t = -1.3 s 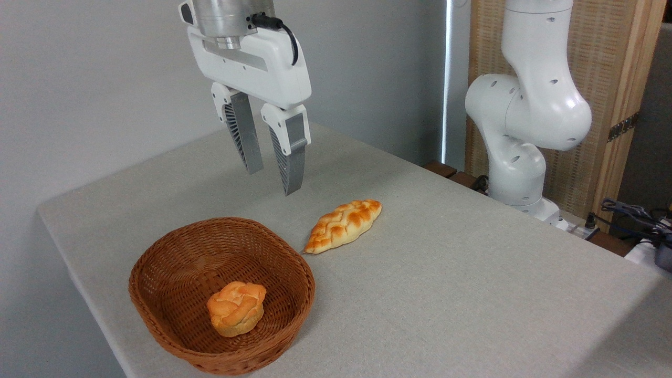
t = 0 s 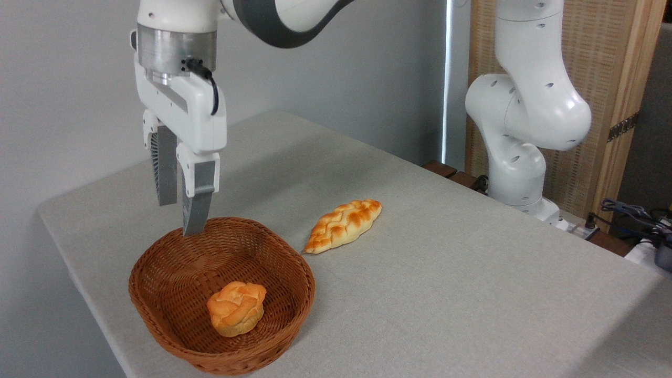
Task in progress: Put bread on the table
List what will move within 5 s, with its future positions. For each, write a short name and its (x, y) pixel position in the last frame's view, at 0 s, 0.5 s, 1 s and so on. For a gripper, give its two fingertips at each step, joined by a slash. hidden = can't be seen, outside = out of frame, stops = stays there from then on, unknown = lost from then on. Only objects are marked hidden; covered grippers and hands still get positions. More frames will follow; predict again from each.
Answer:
round knotted bread roll: (236, 309) (236, 309) (236, 310) (236, 310) (237, 311) (236, 309) (230, 305) (254, 284) (287, 259) (320, 234) (353, 235)
robot gripper: (168, 204)/(193, 234) (204, 249)/(229, 278) (219, 271)/(243, 301) (218, 281)/(240, 312) (225, 287)/(244, 318) (229, 292)/(244, 314) (221, 287)/(238, 307) (245, 265)/(262, 283) (278, 240)/(294, 256) (311, 214)/(326, 228) (343, 221)/(358, 234)

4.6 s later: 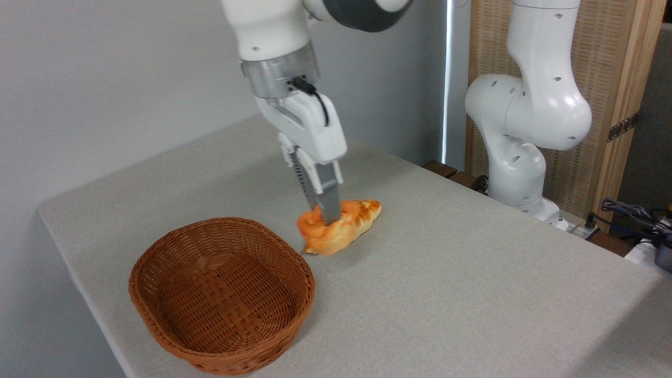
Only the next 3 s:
round knotted bread roll: (327, 229) (359, 236) (363, 250) stops
robot gripper: (317, 209)/(333, 223) (350, 224)/(364, 236) (351, 238)/(371, 255) (286, 206)/(316, 228) (234, 188)/(272, 213) (221, 192)/(262, 216) (232, 193)/(273, 215)

